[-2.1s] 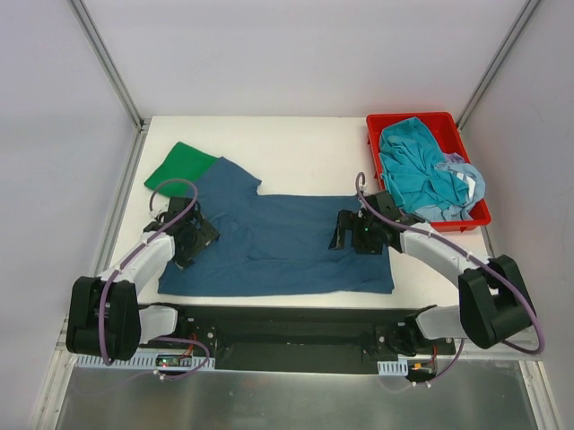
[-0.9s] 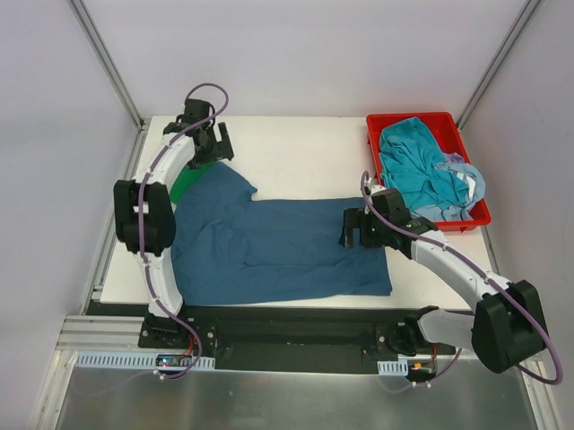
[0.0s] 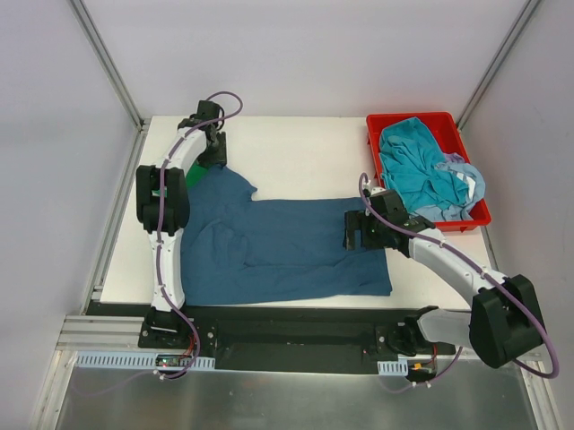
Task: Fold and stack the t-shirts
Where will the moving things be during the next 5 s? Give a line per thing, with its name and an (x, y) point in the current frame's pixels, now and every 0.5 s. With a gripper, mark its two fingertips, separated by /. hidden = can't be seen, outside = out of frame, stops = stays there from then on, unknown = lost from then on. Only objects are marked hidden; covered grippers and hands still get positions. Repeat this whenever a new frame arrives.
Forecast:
dark blue t-shirt: (264, 244) (264, 244) (264, 244) (265, 246) (266, 246) (267, 247) (267, 248) (267, 248) (270, 255) (274, 261) (272, 263)
robot's left gripper: (209, 166)/(221, 166) (215, 166)/(215, 166) (212, 169)/(213, 169) (214, 183)/(215, 183) (217, 192)/(217, 192) (213, 191)/(214, 191) (211, 192)/(211, 192) (209, 188)/(210, 188) (206, 208)/(206, 208) (190, 228)/(191, 228) (182, 241)/(183, 241)
robot's right gripper: (345, 244)/(373, 242) (346, 244)/(374, 242) (347, 218)/(377, 221) (350, 189)/(375, 195) (352, 192)/(373, 195) (362, 197)/(374, 200) (368, 200)/(369, 200) (368, 199)/(368, 199) (363, 208)/(363, 208) (373, 218)/(373, 218) (376, 224)/(376, 224)

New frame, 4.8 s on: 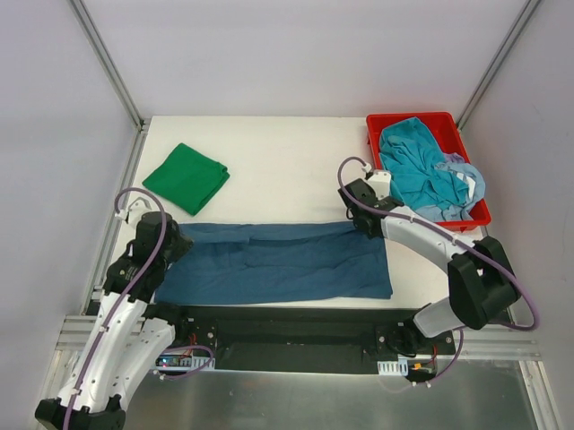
dark blue t-shirt: (273, 262) (272, 264) (272, 264) (272, 264) (272, 263) (273, 262) (273, 262) (273, 264) (273, 264) (283, 259) (310, 246)
robot's left gripper: (186, 237)/(186, 236) (183, 250)/(184, 249) (170, 277)/(194, 251) (209, 259)/(235, 242) (227, 262)/(254, 251) (233, 250)/(259, 242) (237, 266)/(266, 259) (242, 281)/(271, 280) (200, 254)/(228, 238) (217, 247)/(243, 233) (275, 199)/(301, 191)
robot's right gripper: (376, 222)/(376, 222) (376, 232)/(376, 232) (359, 242)/(385, 243) (324, 239)/(352, 237) (324, 239)/(350, 240) (324, 238)/(350, 239) (324, 238)/(350, 239) (326, 242)/(352, 243) (320, 238)/(345, 238) (328, 244)/(354, 246) (337, 263)/(364, 265)

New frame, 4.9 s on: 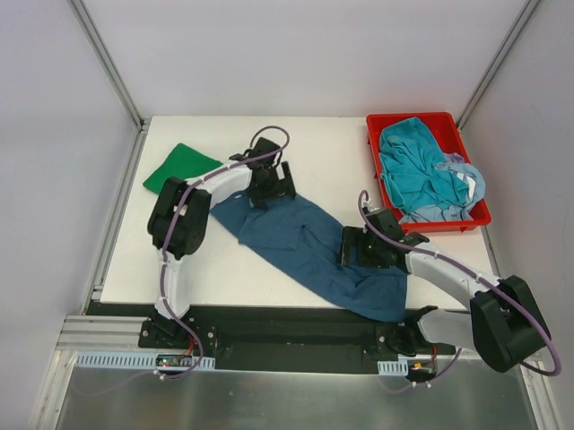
dark blue t-shirt: (311, 248) (304, 234) (297, 221) (297, 221) (297, 221) (299, 223) (295, 210) stops
robot's left gripper: (268, 206)/(294, 197) (298, 151)/(319, 141) (284, 138)/(303, 125) (272, 100)/(297, 93) (282, 163)/(305, 158) (282, 168)/(305, 161) (282, 159)/(304, 149) (275, 149)/(299, 140) (250, 246)/(278, 244) (255, 275)/(275, 273) (259, 285)/(260, 285)
robot's right gripper: (337, 261)/(364, 263) (305, 271)/(329, 270) (289, 274)/(311, 270) (298, 276)/(318, 270) (277, 298)/(297, 287) (275, 322)/(295, 306) (278, 322)/(297, 304) (307, 256)/(333, 252) (320, 270)/(346, 270) (318, 275)/(343, 278) (315, 273)/(338, 276)

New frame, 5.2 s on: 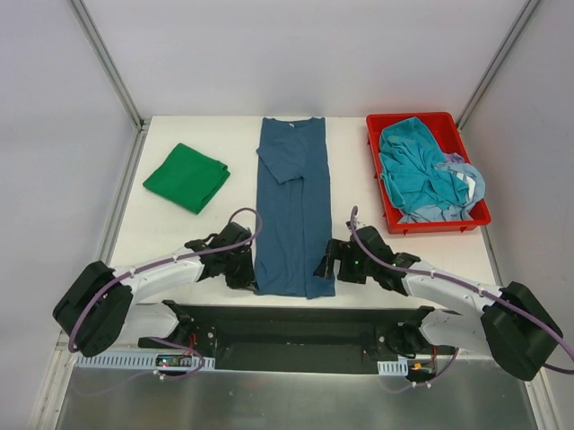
dark blue t-shirt: (293, 210) (291, 214) (291, 214) (291, 214) (290, 216) (290, 218) (290, 218) (289, 218) (289, 215) (289, 204) (290, 188)
robot's left gripper: (257, 287)/(258, 287) (253, 292)/(254, 292) (253, 293)/(253, 293) (253, 293)/(253, 293) (252, 297)/(253, 297) (253, 298)/(253, 298) (252, 299)/(253, 299) (251, 299)/(252, 299) (251, 298)/(251, 298) (257, 270)/(258, 270) (258, 203)/(258, 203)
robot's right gripper: (315, 274)/(337, 277) (312, 284)/(329, 288) (306, 249)/(330, 248) (247, 236)/(267, 235) (243, 232)/(262, 230) (254, 216)/(278, 214) (313, 242)/(339, 242) (318, 296)/(340, 295) (321, 303)/(323, 303) (314, 274)/(315, 274) (319, 209)/(319, 209)

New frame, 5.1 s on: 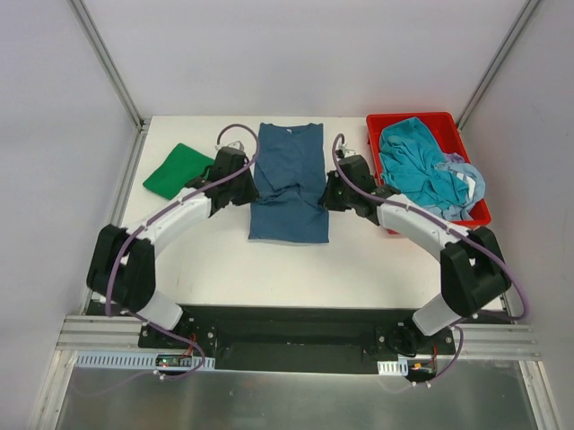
dark blue t-shirt: (290, 185) (290, 181) (290, 181) (291, 180) (291, 180) (291, 180) (291, 180) (291, 180) (291, 180) (290, 184) (284, 198)
robot's left gripper: (259, 196)/(260, 196) (261, 180)/(261, 180) (261, 182)/(262, 181) (243, 184)/(270, 176) (233, 211)/(260, 203) (236, 216)/(262, 207) (243, 224)/(261, 218) (252, 230)/(259, 227) (257, 228)/(258, 227) (254, 231)/(255, 231) (239, 216)/(239, 216)
robot's right gripper: (320, 202)/(320, 202) (322, 184)/(322, 184) (321, 186)/(322, 186) (313, 178)/(338, 181) (304, 200)/(328, 199) (297, 173)/(321, 166) (316, 202)/(342, 199) (319, 227)/(342, 230) (320, 230)/(333, 233) (323, 238)/(323, 238) (321, 237)/(321, 237)

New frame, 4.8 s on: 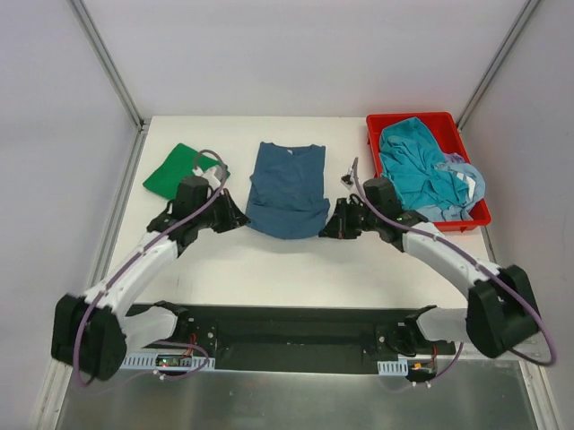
dark blue t-shirt: (288, 191) (279, 207) (272, 219) (272, 211) (274, 204) (275, 203) (275, 203) (274, 200) (279, 219) (281, 225) (281, 224)
robot's left gripper: (248, 219)/(249, 219) (232, 218)/(233, 218) (223, 205)/(223, 205) (230, 180)/(231, 180) (236, 180)/(237, 180) (222, 182)/(242, 172) (244, 169)/(268, 158) (251, 180)/(274, 169) (249, 199)/(275, 190) (245, 228)/(271, 222) (244, 260)/(270, 251)
robot's right gripper: (320, 234)/(320, 234) (318, 237)/(318, 237) (308, 201)/(308, 201) (313, 180)/(313, 180) (310, 173)/(310, 173) (303, 164)/(317, 171) (286, 193)/(306, 196) (284, 214)/(304, 218) (288, 233)/(308, 235) (286, 207)/(306, 208) (288, 193)/(308, 198)

